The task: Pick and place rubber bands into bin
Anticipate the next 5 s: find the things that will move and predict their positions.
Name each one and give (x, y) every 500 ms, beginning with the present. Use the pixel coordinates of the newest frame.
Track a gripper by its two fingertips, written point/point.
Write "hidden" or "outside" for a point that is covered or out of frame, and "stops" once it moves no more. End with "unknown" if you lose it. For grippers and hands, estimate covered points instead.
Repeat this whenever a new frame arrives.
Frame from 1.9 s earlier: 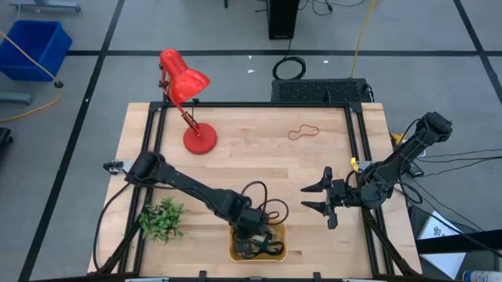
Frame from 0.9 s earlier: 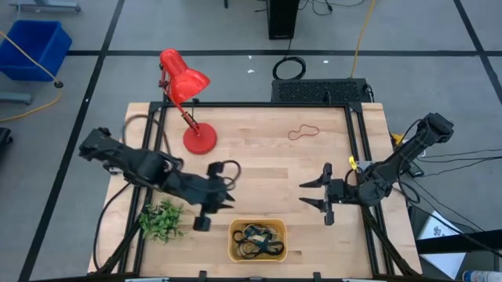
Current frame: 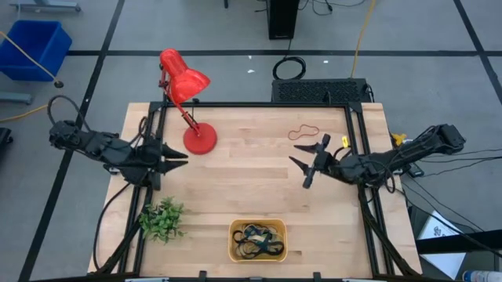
red rubber band: (304, 132) (304, 132) (304, 132) (304, 132) (304, 132) (304, 132) (304, 132) (304, 132) (304, 132) hidden (293, 118)
robot's left gripper: (190, 158)/(190, 163) (189, 153)/(189, 157) (187, 149)/(188, 152) (189, 148)/(190, 151) stops
robot's right gripper: (289, 156)/(294, 147) (288, 147)/(293, 138) (291, 140)/(296, 133) (294, 128)/(299, 120) (288, 126)/(296, 118) (289, 127)/(299, 117) (288, 135)/(298, 127) (287, 143)/(295, 136) (290, 142)/(292, 140) (292, 140)/(292, 140) (293, 115)/(293, 115)

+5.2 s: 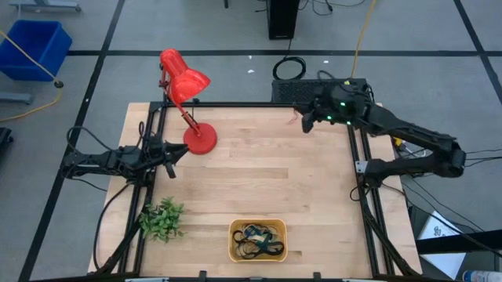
red rubber band: (293, 118) (273, 153) (264, 200) (256, 221) (251, 234) stops
robot's right gripper: (293, 107)/(293, 107) (278, 141)/(278, 141) (263, 208)/(263, 208) (259, 236)/(259, 236) (253, 240)/(253, 240) (252, 241)/(252, 240) (253, 241)/(252, 235) (260, 198)/(258, 190) (276, 143)/(277, 135) (288, 137)/(289, 131) (304, 141)/(305, 136)

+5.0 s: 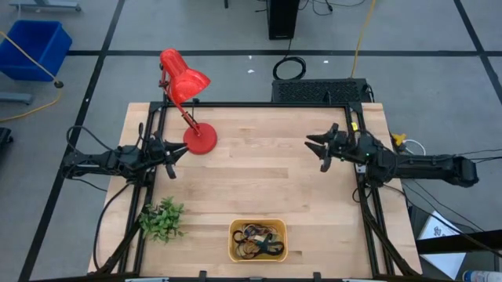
robot's right gripper: (304, 141)/(305, 136) (311, 143)/(313, 138) (316, 142)/(317, 138) (319, 142)/(320, 137) (318, 143)/(319, 138) (315, 147)/(317, 142) stops

